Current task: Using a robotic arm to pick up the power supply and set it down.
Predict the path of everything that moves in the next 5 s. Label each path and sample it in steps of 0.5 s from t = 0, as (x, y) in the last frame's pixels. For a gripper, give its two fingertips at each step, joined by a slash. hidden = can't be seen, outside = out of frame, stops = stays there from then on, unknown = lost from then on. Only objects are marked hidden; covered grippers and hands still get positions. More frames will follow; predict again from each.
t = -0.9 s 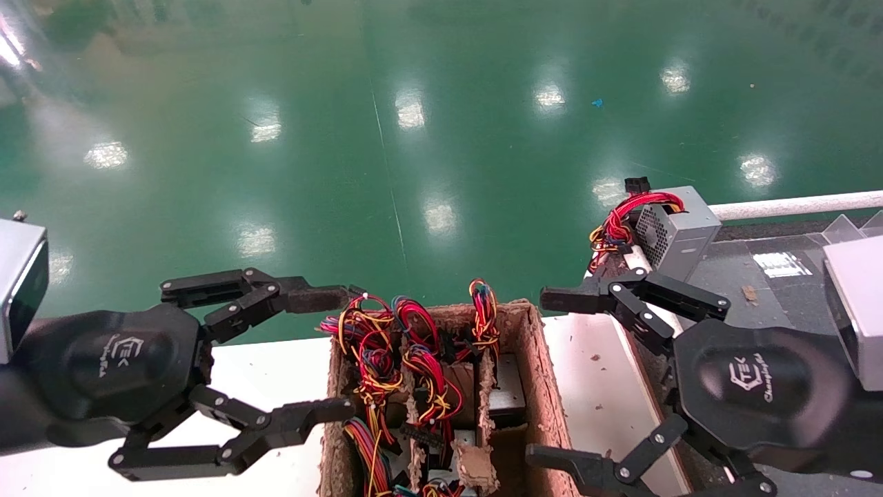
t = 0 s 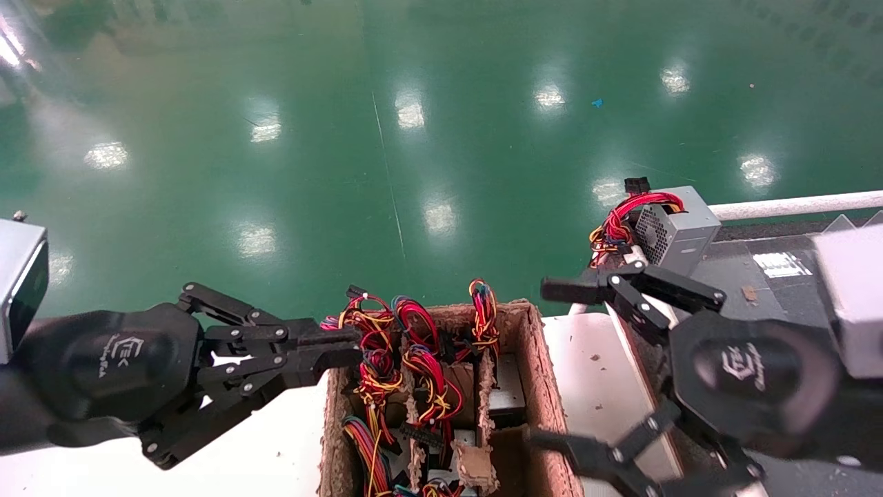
grey power supply with coloured cables: (504, 381) (504, 381) (504, 381) (504, 381) (504, 380) (510, 355) (557, 229) (677, 84) (800, 148) (766, 190) (733, 232)
robot's left gripper: (211, 358)/(214, 335) (213, 351)/(214, 342) (209, 365)/(214, 330) (192, 396)/(207, 306) (169, 425)/(194, 290) (163, 432)/(191, 287) stops
robot's right gripper: (481, 378)/(504, 273) (477, 307)/(511, 250) (447, 298)/(480, 256) (444, 295)/(467, 268) (450, 286)/(458, 276) (469, 222)/(475, 216) outside outside outside (821, 49)/(832, 41) (746, 73)/(756, 66)

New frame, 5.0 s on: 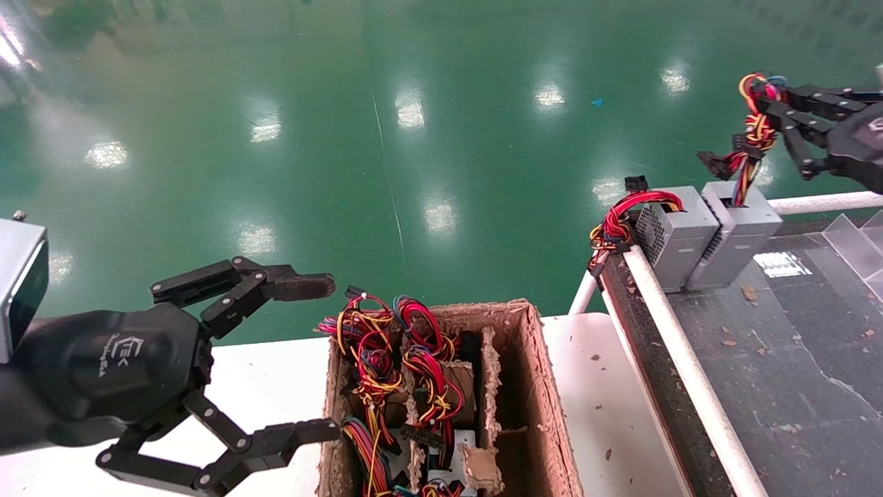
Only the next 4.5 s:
robot's right gripper: (746, 73)/(756, 66) (716, 81)/(724, 75) (707, 85)/(721, 76) (657, 123)/(686, 101) (588, 186)/(628, 146) (536, 249)/(572, 191) (495, 337)/(522, 247) (481, 423)/(499, 295) (482, 415)/(500, 290) (482, 410)/(501, 288)

